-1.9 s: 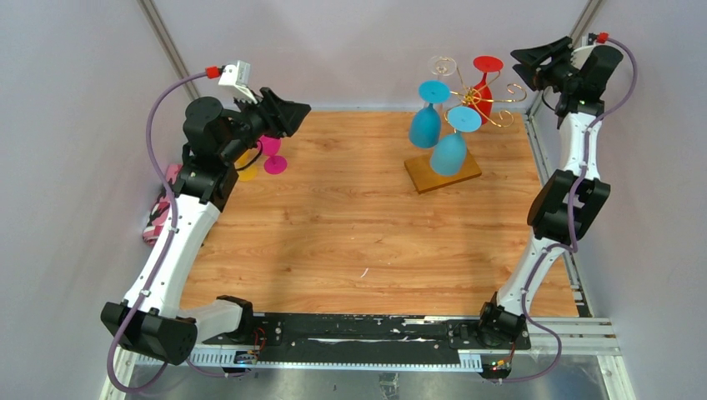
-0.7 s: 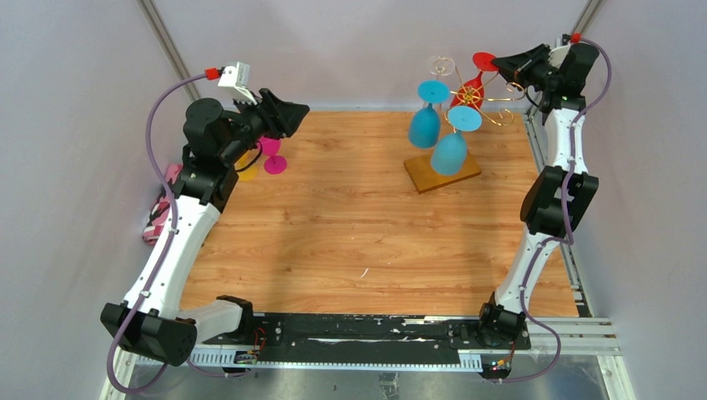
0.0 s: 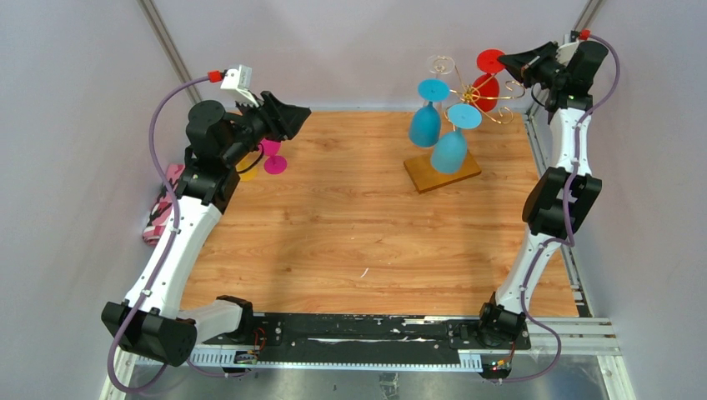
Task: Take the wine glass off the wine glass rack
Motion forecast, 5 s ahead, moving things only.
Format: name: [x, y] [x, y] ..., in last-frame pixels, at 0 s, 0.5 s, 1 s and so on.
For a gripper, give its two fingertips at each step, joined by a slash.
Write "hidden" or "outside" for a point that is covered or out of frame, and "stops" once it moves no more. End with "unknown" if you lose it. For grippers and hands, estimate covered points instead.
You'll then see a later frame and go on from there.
red wine glass: [486, 85] [487, 87] [481, 86] [464, 84] [483, 83] [525, 82] [509, 76] [440, 65] [390, 78] [374, 99] [361, 111]
robot's left gripper: [295, 107]/[309, 108] [297, 108]/[310, 108] [298, 108]/[310, 108] [299, 108]/[311, 109] [300, 110]/[311, 110] [298, 109]/[309, 109] [303, 118]/[314, 117] [340, 105]/[348, 110] [353, 110]/[348, 121] [348, 106]/[343, 115] [346, 104]/[340, 113]
robot's right gripper: [501, 59]/[501, 59] [501, 62]/[501, 62] [500, 64]/[500, 64] [478, 55]/[478, 55] [482, 47]/[482, 47] [526, 66]/[526, 66] [565, 47]/[565, 47] [464, 56]/[464, 56] [423, 68]/[423, 68] [405, 92]/[405, 92] [398, 103]/[398, 103]

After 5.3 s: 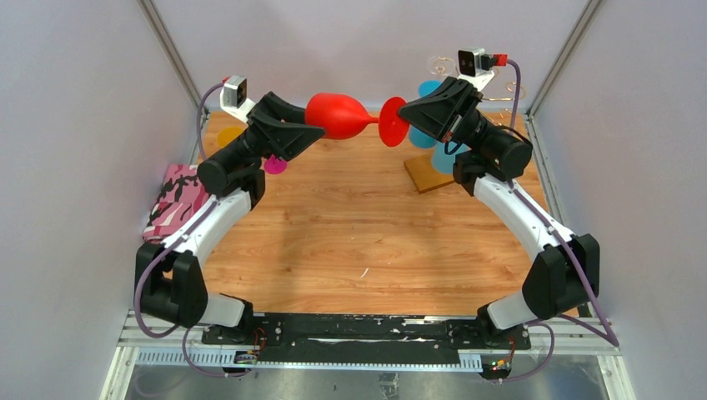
red wine glass: [349, 117] [338, 119] [325, 122] [313, 124] [310, 135] [307, 143] [303, 144] stops
robot's left gripper: [330, 116]/[324, 128] [318, 130]/[317, 131] [285, 62]/[286, 63] [323, 114]/[325, 114] [321, 137]/[322, 137] [313, 144]/[315, 144] [307, 143]/[323, 145] [304, 93]/[324, 95] [325, 89]/[340, 99] [323, 101]/[338, 112] [323, 107]/[337, 118]
robot's right gripper: [397, 106]/[397, 106] [387, 100]/[387, 100] [423, 123]/[413, 108] [446, 131]/[467, 116] [437, 133]/[462, 125] [435, 134]/[461, 127] [434, 133]/[459, 128] [447, 143]/[467, 144] [471, 134]/[483, 144] [470, 125]/[475, 137] [471, 120]/[473, 126]

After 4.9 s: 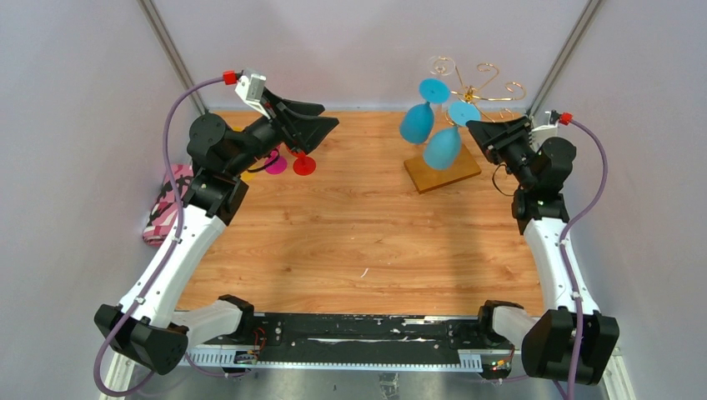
light blue wine glass: [447, 140] [451, 137] [456, 133] [455, 129] [454, 125] [455, 122] [472, 135] [455, 155] [439, 108] [403, 102] [397, 99]
robot's left gripper: [323, 106]/[337, 117] [323, 109]/[337, 119] [322, 110]/[336, 120] [322, 112]/[335, 122] [324, 113]/[337, 121] [325, 113]/[336, 121] [326, 116]/[338, 123] [330, 121]/[342, 126] [357, 110]/[352, 119] [356, 107]/[346, 119] [350, 110]/[342, 120]
robot's right gripper: [470, 122]/[472, 127] [474, 114]/[474, 115] [474, 118]/[474, 118] [467, 119]/[467, 119] [465, 113]/[465, 113] [475, 102]/[475, 102] [490, 116]/[490, 116] [474, 147]/[474, 147] [486, 102]/[486, 102] [414, 105]/[414, 105] [436, 105]/[436, 105]

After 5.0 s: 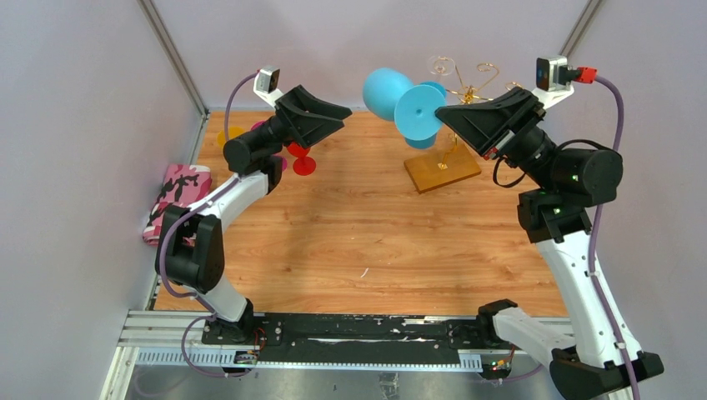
light blue wine glass: [397, 99] [367, 112] [354, 119] [314, 115] [257, 89] [249, 196] [248, 194] [245, 189] [240, 188] stops
robot's left gripper: [350, 110]/[342, 120] [351, 109]/[342, 119] [330, 124]/[326, 130] [326, 135]/[325, 136] [259, 88]/[261, 88] [266, 203]/[268, 202] [266, 194]/[268, 194] [254, 187]/[255, 187] [242, 181]/[261, 176] [237, 120]/[256, 113] [286, 119]/[299, 120]
robot's right gripper: [436, 105]/[436, 105] [403, 108]/[403, 108] [409, 114]/[409, 114] [387, 118]/[387, 118] [420, 138]/[430, 134] [419, 143]/[436, 142] [419, 148]/[435, 147] [413, 147]/[427, 148] [412, 148]/[425, 149] [415, 148]/[427, 150] [428, 125]/[436, 131]

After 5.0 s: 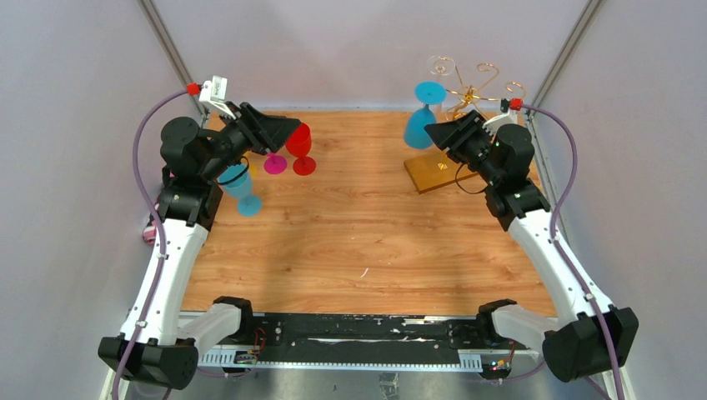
blue wine glass: [422, 120] [421, 119] [418, 119] [416, 121] [420, 128] [426, 137] stops
robot's right gripper: [428, 125]/[436, 132] [429, 110]/[435, 118] [434, 106]/[439, 114] [436, 104]/[440, 112] [449, 130]/[454, 139] [445, 134]/[455, 149] [450, 137]/[458, 146] [450, 97]/[456, 102] [460, 103]/[468, 109] [448, 103]/[455, 109] [447, 103]/[450, 106]

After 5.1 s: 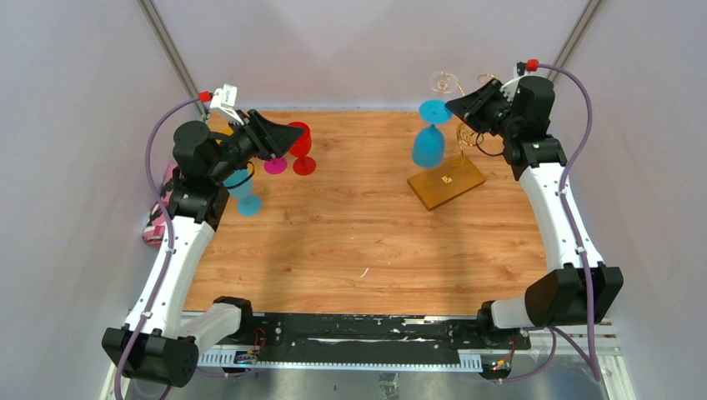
blue wine glass: [430, 138] [431, 139] [424, 133] [435, 131] [445, 131] [437, 138] [420, 131] [402, 119] [386, 116] [364, 130] [350, 140]
robot's left gripper: [292, 128]/[303, 128] [292, 128]/[303, 128] [293, 128]/[304, 128] [293, 129]/[304, 129] [293, 129]/[304, 129] [294, 129]/[304, 129] [312, 137]/[322, 137] [348, 131]/[345, 139] [353, 126]/[346, 143] [352, 129]/[345, 142] [326, 151]/[325, 152]
robot's right gripper: [448, 104]/[450, 106] [451, 104]/[451, 104] [443, 100]/[443, 100] [458, 95]/[458, 95] [463, 101]/[463, 101] [457, 107]/[457, 107] [424, 105]/[424, 105] [441, 85]/[441, 85] [424, 89]/[424, 89] [409, 107]/[409, 107] [406, 118]/[406, 118]

